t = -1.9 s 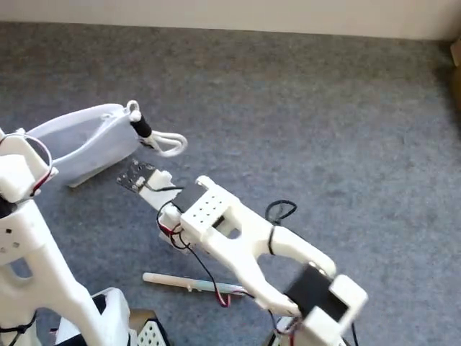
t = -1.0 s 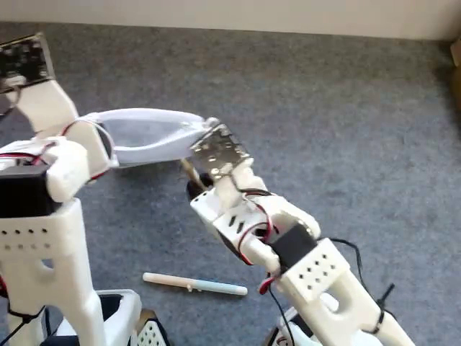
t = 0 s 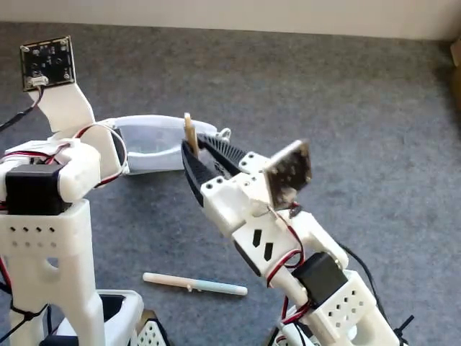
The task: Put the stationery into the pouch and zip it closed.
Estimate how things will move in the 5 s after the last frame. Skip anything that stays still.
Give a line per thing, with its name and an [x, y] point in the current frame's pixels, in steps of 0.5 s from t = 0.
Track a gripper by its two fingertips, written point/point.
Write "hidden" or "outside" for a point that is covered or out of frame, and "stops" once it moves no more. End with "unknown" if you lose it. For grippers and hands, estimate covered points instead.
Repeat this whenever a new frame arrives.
translucent mesh zipper pouch: [166, 144] [163, 145] [161, 145] [158, 146] [158, 146] [158, 146] [156, 146] [143, 145] [128, 145] [107, 147] [102, 147]
tan pen: [193, 145] [189, 121] [185, 96] [181, 72] [178, 76] [165, 89] hidden hidden hidden hidden hidden
left gripper: [112, 135]/[118, 136] [110, 136]/[116, 136] [108, 137]/[114, 137] [106, 138]/[112, 138] [106, 138]/[112, 138] [106, 138]/[112, 138] [103, 138]/[109, 139] [90, 139]/[96, 139] [76, 140]/[82, 141] [57, 146]/[62, 147] [53, 147]/[58, 148]
right gripper: [184, 141]/[198, 135] [182, 111]/[197, 105] [179, 80]/[196, 75] [177, 50]/[194, 45] [172, 56]/[189, 50] [150, 76]/[167, 65] [153, 77]/[177, 54] [159, 86]/[184, 62] [167, 102]/[192, 78] [178, 153]/[200, 129] [179, 205]/[196, 178]

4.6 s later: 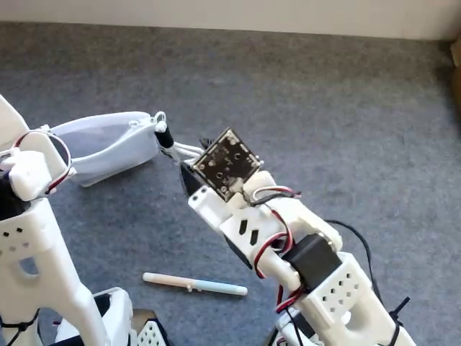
pastel pink and blue pen: [195, 284] hidden hidden hidden hidden [230, 254] [230, 254] [232, 254] [233, 254] hidden [193, 205]
right gripper: [181, 163]/[202, 139] [179, 215]/[194, 188] [176, 268]/[187, 236] [180, 293]/[187, 262] [191, 276]/[196, 256] [203, 260]/[206, 249] [208, 254]/[210, 246] [209, 253]/[211, 246] [205, 246]/[208, 239] [193, 230]/[198, 221] [182, 205]/[191, 195]

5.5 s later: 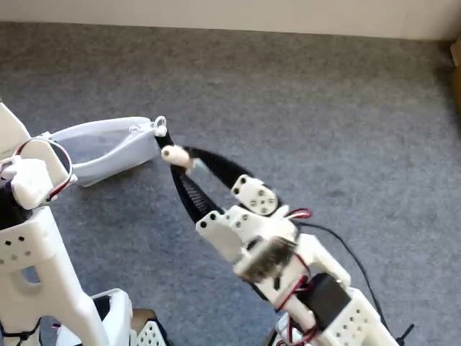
pastel pink and blue pen: [184, 159] [169, 110] [121, 109] [96, 117] hidden hidden hidden hidden hidden [101, 171] [102, 170]
left gripper: [55, 151]/[60, 151] [55, 151]/[60, 151] [54, 150]/[59, 151] [54, 151]/[59, 152] [55, 152]/[60, 153] [55, 154]/[60, 154] [55, 153]/[60, 154] [55, 152]/[60, 153] [55, 151]/[60, 152] [62, 157]/[67, 158] [67, 162]/[72, 162]
right gripper: [171, 160]/[183, 148] [154, 108]/[173, 94] [105, 107]/[121, 93] [82, 117]/[96, 105] [91, 125]/[107, 103] [94, 128]/[107, 104] [110, 138]/[123, 111] [136, 149]/[150, 122] [164, 182]/[178, 161] [173, 179]/[189, 161] [171, 170]/[189, 152]

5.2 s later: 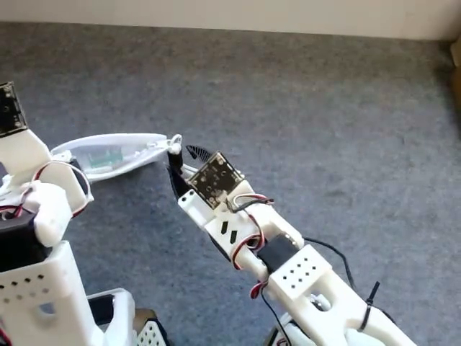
right gripper: [168, 166]/[187, 146] [172, 167]/[190, 151] [176, 169]/[193, 155] [179, 173]/[195, 161] [178, 187]/[194, 173] [177, 191]/[196, 173] [174, 183]/[197, 161] [173, 175]/[195, 156] [174, 170]/[196, 153] [174, 170]/[196, 153] [172, 167]/[192, 150]

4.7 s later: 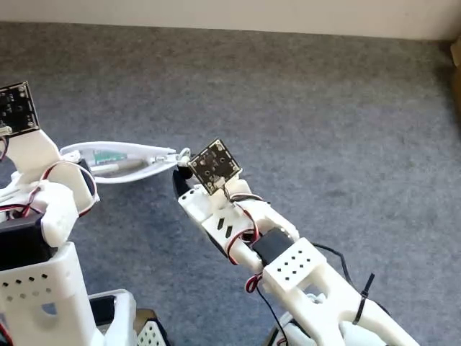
translucent mesh zipper pouch: [117, 161] [117, 162] [118, 163] [122, 162] [142, 159] [166, 150] [192, 154] [218, 165] [230, 164] [232, 157] [232, 157]
tan pen: [121, 169] [121, 169] [121, 169] [125, 168] [146, 161] hidden hidden hidden hidden [205, 154] [205, 153]
pastel pink and blue pen: [111, 168] [111, 168] [111, 168] [118, 167] [152, 164] [172, 165] hidden [205, 172] [205, 167] [205, 161] [204, 161]
green glue stick: [109, 156] [109, 156] [109, 157] [112, 154] [126, 140] hidden hidden [203, 133] [203, 129] stops
left gripper: [77, 163]/[82, 164] [77, 163]/[82, 164] [77, 163]/[82, 164] [79, 160]/[91, 160] [88, 145]/[131, 143] [135, 134]/[185, 140] [179, 137]/[228, 152] [185, 141]/[233, 161] [183, 159]/[224, 189] [189, 178]/[222, 216] [208, 187]/[228, 210]
right gripper: [174, 170]/[196, 153] [171, 167]/[189, 151] [171, 172]/[186, 161] [182, 184]/[194, 176] [194, 212]/[204, 204] [202, 224]/[211, 216] [204, 225]/[216, 214] [212, 221]/[226, 208] [225, 207]/[241, 195] [235, 195]/[252, 183] [235, 195]/[252, 182]

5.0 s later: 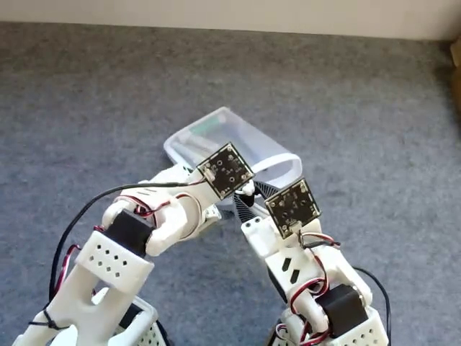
translucent mesh zipper pouch: [232, 157] [233, 152] [233, 145] [233, 143] [233, 141] [230, 140] [230, 145] [233, 153] [246, 170] [243, 178] [226, 179]
tan pen: [205, 154] [207, 151] [210, 150] [210, 149] [210, 149] [207, 149] hidden hidden [243, 171] [234, 171] [217, 171]
pastel pink and blue pen: [204, 161] [206, 158] [208, 156] [208, 155] [208, 154] [204, 154] hidden hidden [230, 186] [221, 186] [203, 185]
green glue stick: [202, 128] [203, 126] [202, 125] [201, 125] [201, 125] [200, 128] hidden hidden [205, 164] [196, 162] [179, 158]
short pale highlighter: [201, 143] [204, 142] [205, 140] [205, 139] [205, 139] [202, 141] hidden hidden [220, 166] [211, 165] [195, 162]
left gripper: [207, 187]/[228, 211] [224, 189]/[228, 194] [227, 182]/[230, 187] [224, 179]/[228, 183] [221, 175]/[226, 180] [208, 169]/[212, 173] [198, 166]/[203, 170] [184, 163]/[189, 166] [161, 161]/[165, 162] [150, 160]/[154, 161] [151, 160]/[154, 161]
right gripper: [235, 195]/[252, 182] [239, 193]/[255, 180] [250, 182]/[266, 170] [257, 172]/[274, 161] [264, 162]/[282, 152] [272, 159]/[291, 150] [292, 151]/[311, 143] [308, 145]/[328, 138] [317, 146]/[338, 141] [311, 151]/[332, 145] [289, 157]/[312, 149]

